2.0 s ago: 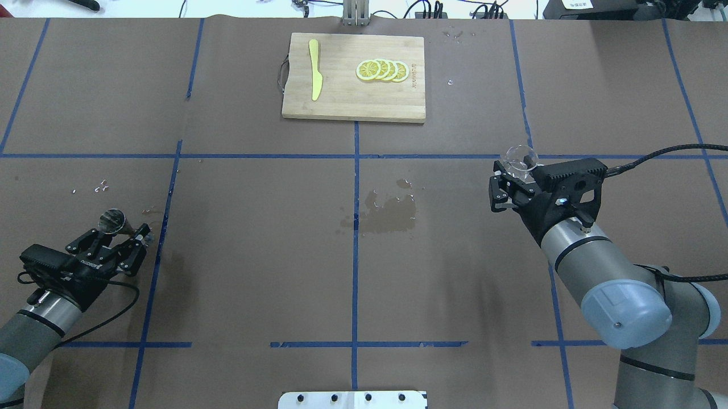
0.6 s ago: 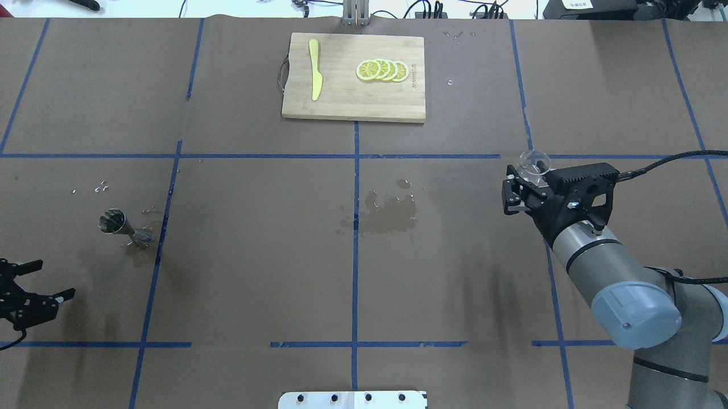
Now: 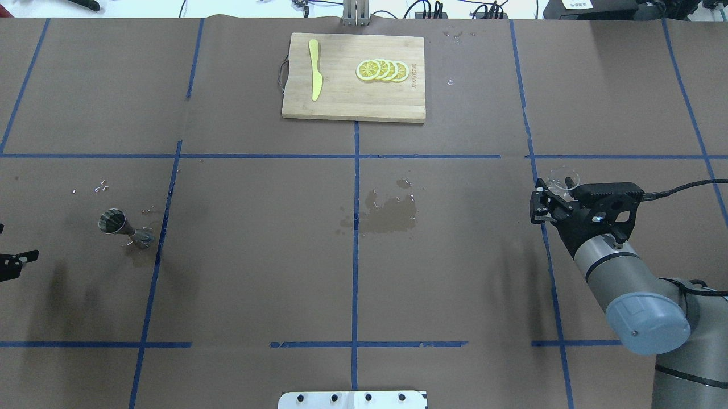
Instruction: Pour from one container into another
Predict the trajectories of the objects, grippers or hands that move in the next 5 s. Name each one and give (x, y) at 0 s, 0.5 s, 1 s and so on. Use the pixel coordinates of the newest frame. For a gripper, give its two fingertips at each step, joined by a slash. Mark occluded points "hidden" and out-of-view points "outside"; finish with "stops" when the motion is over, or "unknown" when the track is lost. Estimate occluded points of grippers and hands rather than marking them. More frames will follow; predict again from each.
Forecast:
small clear glass cup: (561, 185) (556, 204) (560, 218) (566, 226) (565, 233) (565, 236) stops
robot's left gripper: (4, 232)/(37, 257) outside/(14, 218) outside/(7, 209) outside/(10, 204) stops
robot's right gripper: (539, 182)/(564, 181) (537, 198)/(562, 196) (541, 212)/(564, 210) (548, 217)/(571, 215) (545, 226)/(567, 223) (545, 231)/(567, 228) (546, 233)/(569, 230) (548, 233)/(570, 231) (548, 235)/(575, 232) (541, 238)/(582, 234) (542, 244)/(581, 239)

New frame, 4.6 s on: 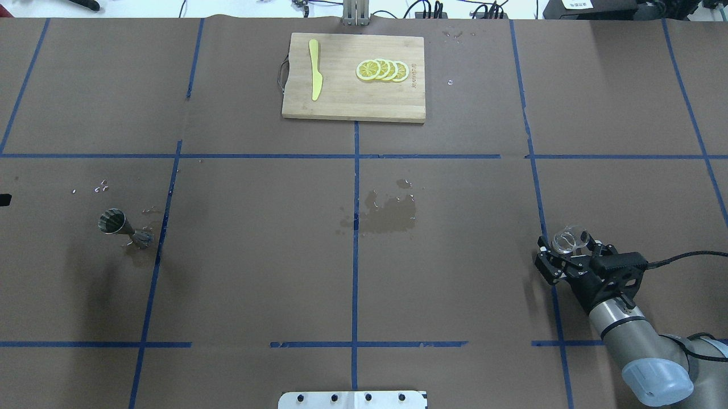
robot's left gripper: outside/(9, 201) outside/(7, 203) outside/(6, 203) outside outside outside outside outside outside outside outside
robot's right gripper: (541, 238)/(581, 234) (545, 248)/(584, 242) (570, 260)/(610, 253) (594, 274)/(635, 264) (632, 251)/(673, 242) (684, 231)/(725, 222) outside outside outside outside outside

